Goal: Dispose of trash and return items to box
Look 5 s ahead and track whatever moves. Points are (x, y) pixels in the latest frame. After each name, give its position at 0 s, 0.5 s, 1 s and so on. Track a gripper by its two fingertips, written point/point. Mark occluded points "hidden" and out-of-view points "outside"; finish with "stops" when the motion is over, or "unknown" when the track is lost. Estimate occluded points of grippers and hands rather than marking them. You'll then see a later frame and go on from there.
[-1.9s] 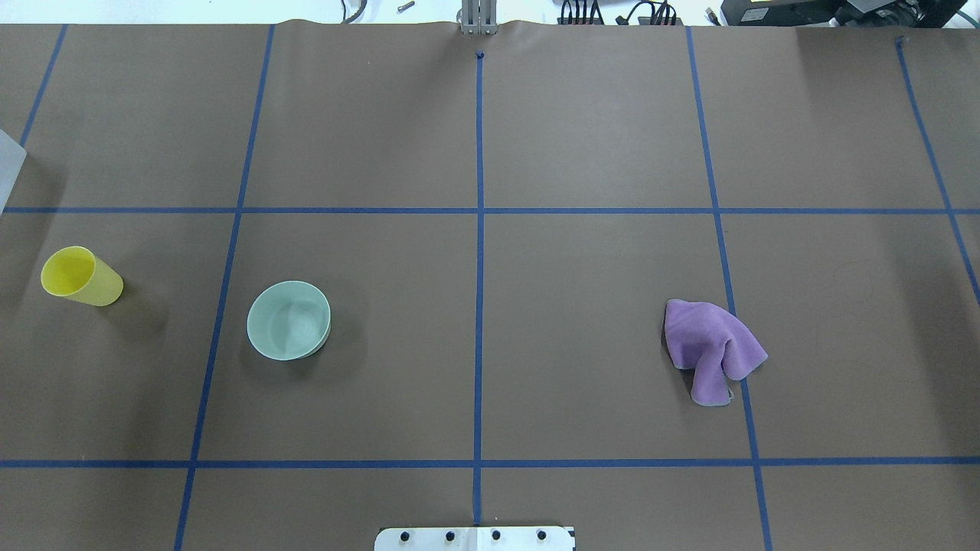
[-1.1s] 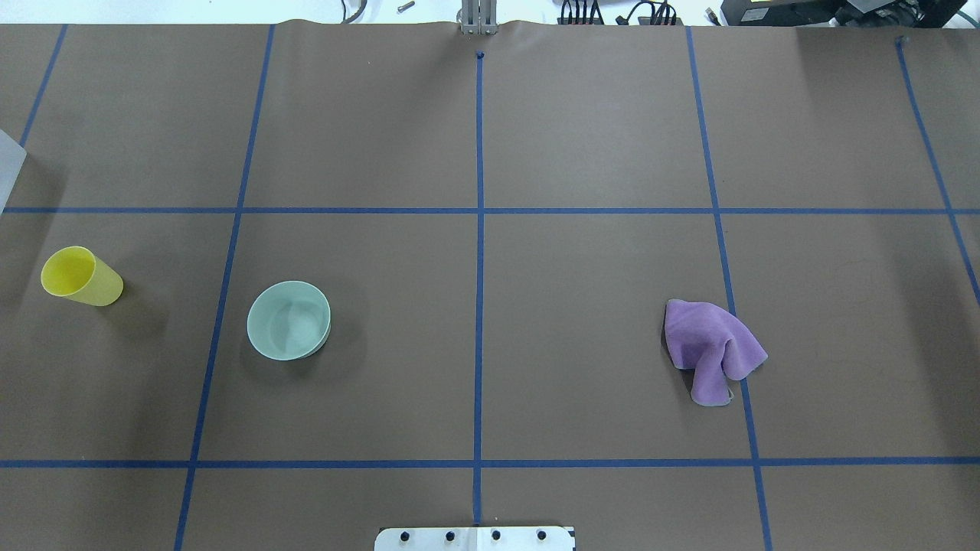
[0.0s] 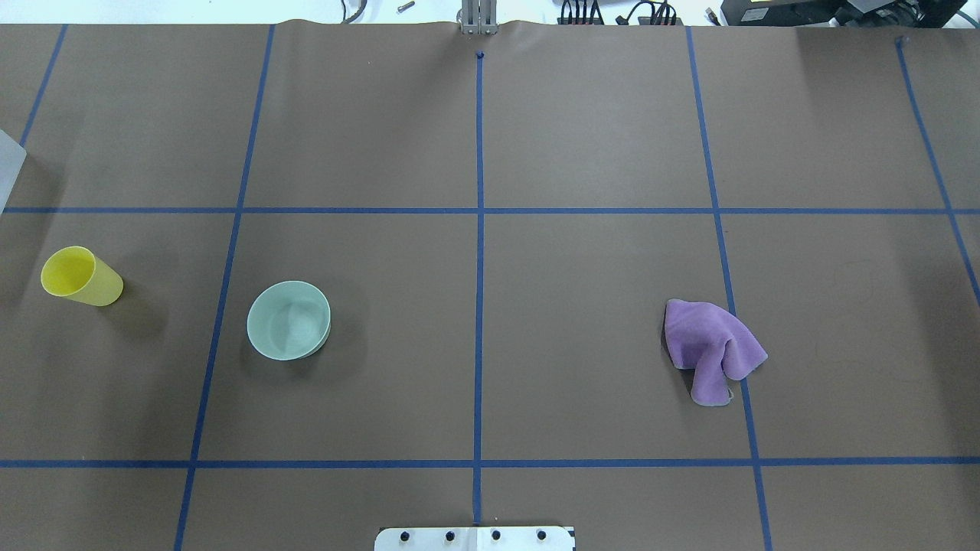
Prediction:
left gripper: outside outside outside (3, 239)/(0, 243) (50, 257)/(37, 255) (69, 268)/(54, 265) (49, 259)/(40, 258) outside outside outside outside

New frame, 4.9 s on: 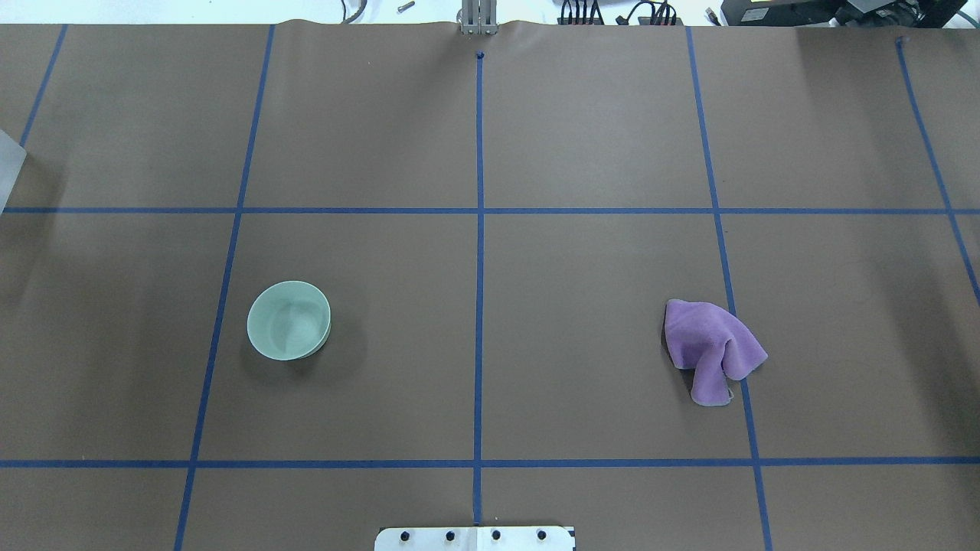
pale green bowl: (288, 320) (288, 320) (288, 320) (288, 320) (288, 320) (288, 320) (288, 320) (288, 320) (296, 321) (303, 318) (221, 255)
left gripper: outside outside outside outside outside (37, 158)/(24, 156) (133, 213)/(120, 211) (263, 289)/(249, 288) (282, 309)/(270, 309) (285, 312)/(278, 312) (197, 247)/(191, 247)

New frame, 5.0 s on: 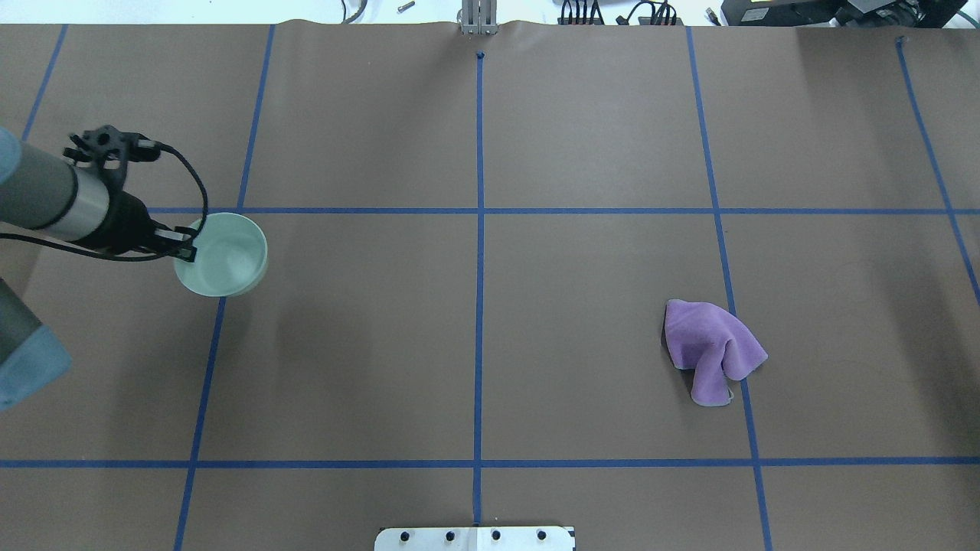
pale green bowl: (220, 254) (36, 183) hidden hidden hidden hidden hidden hidden hidden hidden hidden
right gripper: outside outside outside outside outside outside outside outside outside (849, 203)/(874, 200) (734, 246)/(763, 247)

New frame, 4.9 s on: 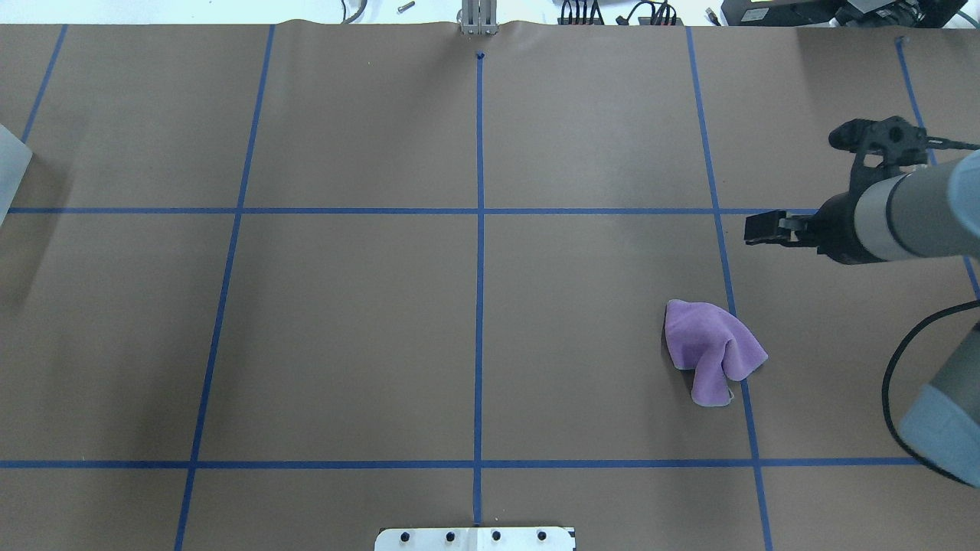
purple cloth: (712, 347) (712, 347) (712, 347) (711, 347) (710, 347) (705, 344) (732, 308) (860, 263) (971, 228) hidden hidden
right gripper: (746, 233)/(773, 233) (703, 284)/(735, 288) (677, 320)/(711, 326) (686, 325)/(715, 330) (689, 329)/(709, 333) (688, 329)/(698, 331) (741, 280)/(748, 282) outside outside outside outside

